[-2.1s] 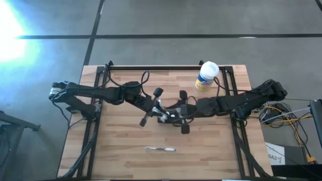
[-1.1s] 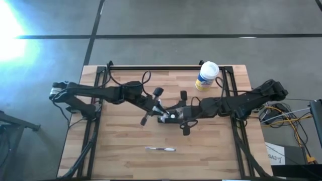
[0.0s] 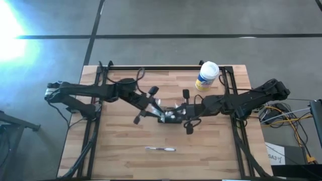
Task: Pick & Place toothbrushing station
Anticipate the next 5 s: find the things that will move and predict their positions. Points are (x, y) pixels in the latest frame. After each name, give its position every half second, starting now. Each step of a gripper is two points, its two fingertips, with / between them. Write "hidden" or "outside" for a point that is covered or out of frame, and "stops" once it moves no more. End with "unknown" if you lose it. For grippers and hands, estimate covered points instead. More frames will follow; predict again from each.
wrapped purple toothbrush: (162, 109) (185, 103) (188, 100) (183, 105) (180, 107) stops
robot's left gripper: (164, 112)/(162, 117) (135, 107)/(135, 109) (131, 112)/(130, 112) (131, 113)/(131, 113) stops
robot's right gripper: (168, 113)/(168, 113) (187, 96)/(187, 96) (188, 97)/(189, 97) (184, 100)/(184, 100) (178, 103)/(178, 103) (177, 105)/(178, 105) (180, 106)/(182, 102) (183, 119)/(183, 113) (171, 148)/(171, 141) (167, 156)/(167, 150) (168, 153)/(168, 147)

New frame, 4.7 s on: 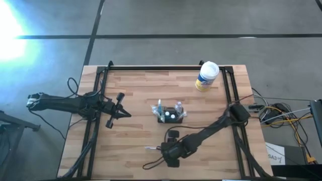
wrapped white and gray toothbrush: (160, 149) (160, 149) (158, 148) (156, 139) (158, 124) (161, 119) (159, 118) (158, 118) (156, 116) (154, 115) (153, 113)
robot's left gripper: (131, 115)/(130, 116) (131, 115)/(130, 115) (131, 115)/(130, 116) (131, 115)/(130, 116) (133, 116)/(133, 117) (146, 114)/(144, 120) (154, 114)/(151, 121) (154, 114)/(153, 119) (154, 115)/(154, 116) (149, 113)/(149, 114) (151, 111)/(151, 112)
robot's right gripper: (166, 153)/(167, 147) (169, 151)/(169, 146) (170, 149)/(170, 147) (166, 142)/(166, 141) (165, 127)/(165, 126) (163, 117)/(163, 116) (157, 115)/(157, 114) (154, 114)/(154, 113) (153, 116)/(154, 115) (156, 117)/(157, 110) (152, 114)/(153, 107)

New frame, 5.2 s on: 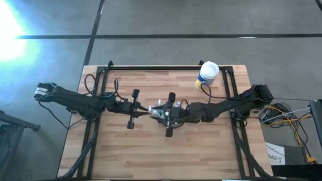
wrapped white and gray toothbrush: (152, 113) (152, 111) (151, 110) (157, 109) (172, 111) (182, 112) stops
robot's left gripper: (151, 111)/(151, 111) (151, 110)/(151, 111) (151, 109)/(151, 110) (151, 108)/(151, 112) (139, 104)/(138, 112) (127, 100)/(127, 101) stops
robot's right gripper: (151, 115)/(152, 108) (150, 112)/(151, 106) (149, 110)/(150, 108) (151, 110)/(151, 109) (166, 117)/(166, 117) (183, 112)/(183, 112) (184, 110)/(184, 110) (179, 111)/(179, 111) (177, 114)/(177, 113) (176, 116)/(176, 115) (173, 117)/(177, 114)

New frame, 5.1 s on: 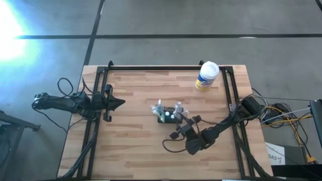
robot's left gripper: (127, 102)/(127, 103) (127, 102)/(127, 103) (127, 102)/(127, 103) (128, 102)/(128, 103) (128, 102)/(128, 103) (128, 106)/(128, 107) (119, 104)/(119, 104) (122, 98)/(122, 98) (123, 100)/(123, 100) (126, 105)/(126, 105) (125, 108)/(125, 108)
robot's right gripper: (174, 116)/(178, 113) (175, 117)/(180, 114) (170, 118)/(170, 118) (169, 110)/(169, 110) (172, 111)/(172, 111) (174, 115)/(174, 115) (190, 113)/(190, 113) (203, 103)/(203, 103) (205, 102)/(205, 102) (205, 100)/(205, 100) (204, 103)/(204, 103)

